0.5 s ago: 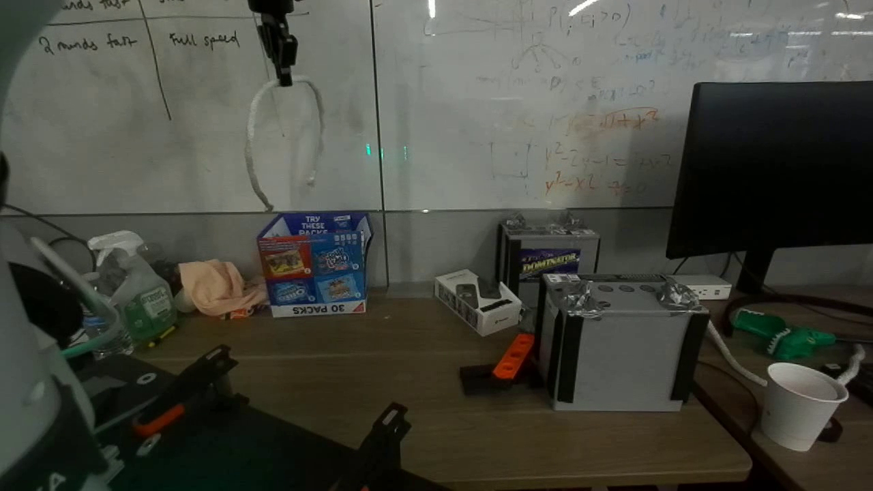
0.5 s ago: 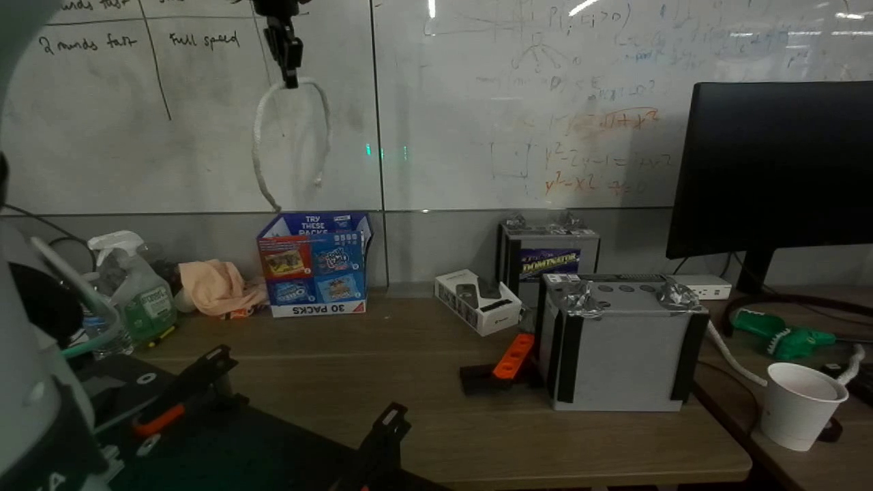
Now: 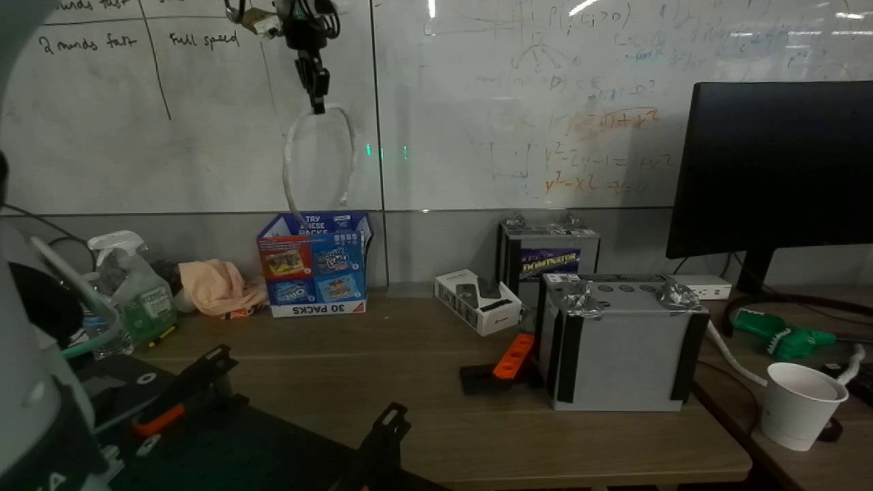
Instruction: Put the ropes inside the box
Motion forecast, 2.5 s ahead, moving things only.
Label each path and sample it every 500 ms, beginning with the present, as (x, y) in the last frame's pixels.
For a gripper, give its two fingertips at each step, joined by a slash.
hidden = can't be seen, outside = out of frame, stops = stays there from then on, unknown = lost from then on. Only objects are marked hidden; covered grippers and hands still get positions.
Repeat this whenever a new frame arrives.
white rope: (319, 162) (329, 200) hidden hidden hidden hidden
gripper: (320, 113)/(318, 112) (329, 136)/(327, 135) (337, 145)/(330, 139) (334, 132)/(316, 127) (323, 95)/(286, 102) (343, 82)/(291, 89)

